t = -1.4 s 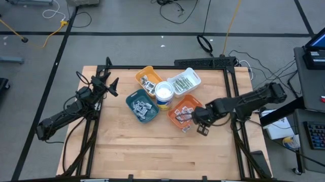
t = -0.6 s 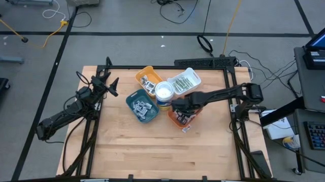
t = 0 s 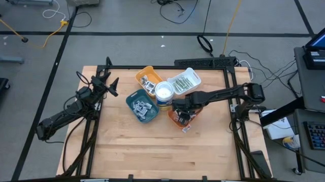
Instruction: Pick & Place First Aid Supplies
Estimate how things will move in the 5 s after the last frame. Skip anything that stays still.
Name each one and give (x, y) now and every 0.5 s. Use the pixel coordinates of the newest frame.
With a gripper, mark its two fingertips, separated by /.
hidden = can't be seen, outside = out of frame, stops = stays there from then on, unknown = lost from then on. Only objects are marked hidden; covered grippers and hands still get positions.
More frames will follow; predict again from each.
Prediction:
small white packet: (186, 129) (186, 129) (186, 129) (186, 129) (186, 129) (186, 129) hidden hidden (186, 140) hidden hidden
robot's right gripper: (183, 114)/(185, 110) (188, 126)/(186, 121) (193, 143)/(191, 138) (188, 138)/(189, 133) (184, 136)/(186, 130) (183, 133)/(185, 127) (184, 133)/(186, 127) (186, 134)/(186, 133) (188, 142)/(188, 142) (198, 139)/(198, 139) (194, 119)/(194, 119)

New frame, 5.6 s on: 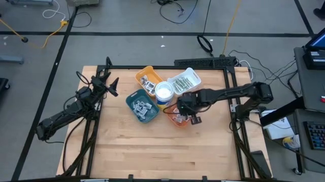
robot's right gripper: (187, 109)/(187, 109) (185, 108)/(185, 108) (182, 113)/(181, 107) (189, 93)/(191, 86) (204, 80)/(210, 71) (207, 85)/(214, 76) (205, 91)/(211, 83) (208, 88)/(214, 80) stops

